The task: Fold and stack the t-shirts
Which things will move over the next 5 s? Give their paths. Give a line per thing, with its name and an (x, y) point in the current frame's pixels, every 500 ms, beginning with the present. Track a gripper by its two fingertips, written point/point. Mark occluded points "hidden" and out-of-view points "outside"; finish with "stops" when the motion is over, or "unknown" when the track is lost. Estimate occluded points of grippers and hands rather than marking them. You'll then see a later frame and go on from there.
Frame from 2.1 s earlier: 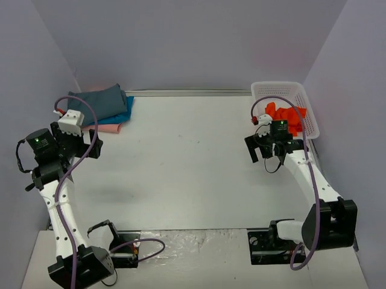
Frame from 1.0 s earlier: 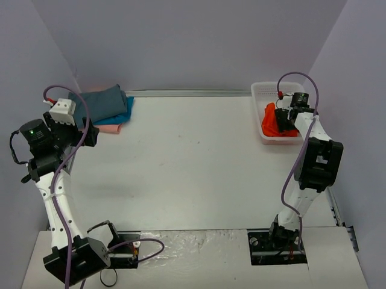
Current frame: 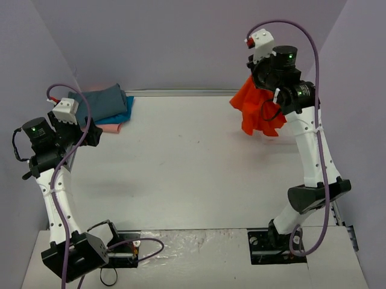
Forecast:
orange t-shirt: (258, 105) (214, 142) (195, 157) (195, 157) (195, 157) (195, 157) (196, 157) (194, 150) (190, 147) (186, 154) (186, 157)
robot's left gripper: (79, 127)/(101, 130) (81, 128)/(102, 131) (109, 133)/(126, 140) (109, 134)/(126, 141) (113, 136)/(130, 144) (142, 132)/(154, 139) (168, 142)/(175, 146) (171, 144)/(172, 144) (133, 82)/(133, 82) (129, 137)/(142, 151) (126, 141)/(139, 153)
robot's right gripper: (252, 72)/(252, 72) (224, 132)/(239, 115) (226, 163)/(237, 150) (225, 133)/(236, 126) (228, 135)/(234, 132) (231, 136)/(231, 136) (232, 136)/(232, 136) (232, 136)/(232, 136) (253, 83)/(253, 83) (253, 130)/(254, 129) (230, 138)/(238, 127)

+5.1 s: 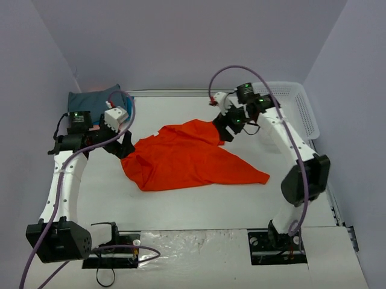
orange t-shirt: (186, 158) (186, 158) (186, 158) (201, 151) (221, 151) (223, 155) (224, 157) (214, 153) (206, 150) (213, 156) (213, 156)
robot's left gripper: (120, 138)/(134, 149) (100, 142)/(117, 148) (99, 146)/(117, 152) (119, 148)/(134, 156) (178, 139)/(186, 147) (204, 161)/(209, 167) (203, 168)/(205, 170) (174, 148)/(174, 148) (148, 162)/(149, 163) (158, 139)/(163, 144) (204, 150)/(209, 161)
robot's right gripper: (220, 140)/(227, 129) (180, 138)/(186, 128) (184, 130)/(184, 130) (221, 121)/(221, 121) (238, 132)/(238, 132) (246, 136)/(246, 136) (246, 140)/(246, 140) (251, 145)/(251, 145) (245, 156)/(245, 156) (240, 167)/(250, 159) (236, 132)/(249, 125)

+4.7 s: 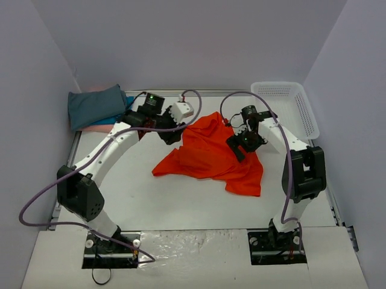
orange t-shirt: (213, 156) (213, 156) (213, 157) (213, 157) (213, 157) (212, 154) (210, 152) (206, 152) (205, 152) (205, 151) (206, 157)
white plastic basket: (285, 112) (285, 112) (285, 112) (286, 112) (288, 111) (288, 111) (290, 111) (293, 111) stops
robot's left gripper: (175, 132)/(180, 140) (206, 153)/(211, 163) (223, 155)/(229, 165) (231, 160)/(234, 165) (230, 166)/(230, 167) (223, 161)/(223, 161) (148, 108)/(148, 108) (141, 140)/(141, 140) (138, 139)/(138, 139) (135, 140)/(135, 140) (127, 136)/(127, 136)
robot's right gripper: (240, 161)/(251, 153) (236, 133)/(249, 125) (241, 138)/(254, 131) (246, 142)/(259, 135) (248, 145)/(261, 139) (247, 148)/(260, 141) (239, 122)/(252, 116) (221, 122)/(234, 116) (214, 122)/(225, 116) (220, 115)/(220, 115) (237, 129)/(237, 129)

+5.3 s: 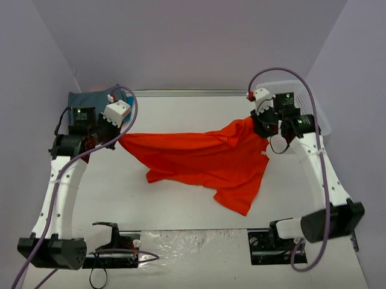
orange t-shirt: (206, 160) (203, 159) (195, 118) (195, 127) (198, 154) (193, 152) (189, 145) stops
robot's left gripper: (120, 137)/(120, 137) (121, 131)/(121, 131) (119, 86)/(119, 86) (96, 109)/(96, 109) (99, 100)/(99, 100) (126, 105)/(134, 108) (120, 95)/(138, 104) (121, 150)/(133, 162) (121, 170)/(130, 185) (121, 172)/(129, 184) (125, 176)/(125, 176)
robot's right gripper: (254, 131)/(254, 131) (252, 134)/(252, 134) (258, 81)/(258, 81) (282, 109)/(282, 109) (281, 102)/(281, 102) (243, 118)/(259, 111) (246, 114)/(263, 106) (241, 156)/(257, 145) (243, 160)/(258, 149) (243, 162)/(258, 151) (245, 169)/(259, 157)

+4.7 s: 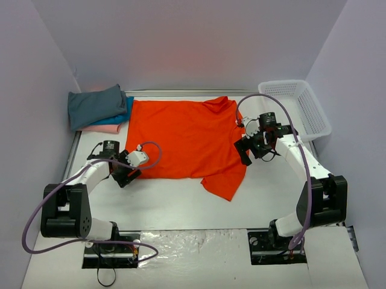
robot's left gripper: (121, 172)/(128, 183) (125, 176)/(125, 176) (124, 169)/(124, 169) (126, 168)/(126, 168) (127, 168)/(127, 168) (127, 169)/(127, 169) (127, 169)/(127, 169) (127, 169)/(127, 169) (127, 170)/(127, 170) (129, 172)/(129, 172) (132, 177)/(132, 177)
robot's right gripper: (243, 163)/(258, 153) (245, 174)/(258, 161) (238, 194)/(241, 182) (232, 207)/(232, 196) (226, 206)/(228, 196) (227, 200)/(227, 200) (219, 200)/(220, 196) (216, 205)/(217, 198) (224, 202)/(224, 202) (241, 188)/(241, 188) (248, 184)/(248, 184)

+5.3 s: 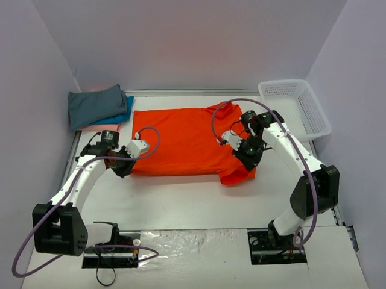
robot's left gripper: (129, 174)/(129, 174) (129, 167)/(129, 167) (131, 162)/(131, 162) (133, 157)/(133, 157) (130, 156)/(133, 159) (126, 147)/(130, 151) (127, 153)/(128, 154) (131, 163)/(131, 163) (136, 167)/(136, 167) stops
robot's right gripper: (248, 171)/(248, 171) (241, 155)/(241, 155) (237, 146)/(237, 146) (235, 141)/(235, 141) (231, 141)/(232, 140) (233, 133)/(237, 129) (242, 149)/(247, 144) (242, 158)/(247, 154) (243, 162)/(245, 160) (246, 155)/(246, 155) (244, 152)/(246, 150)

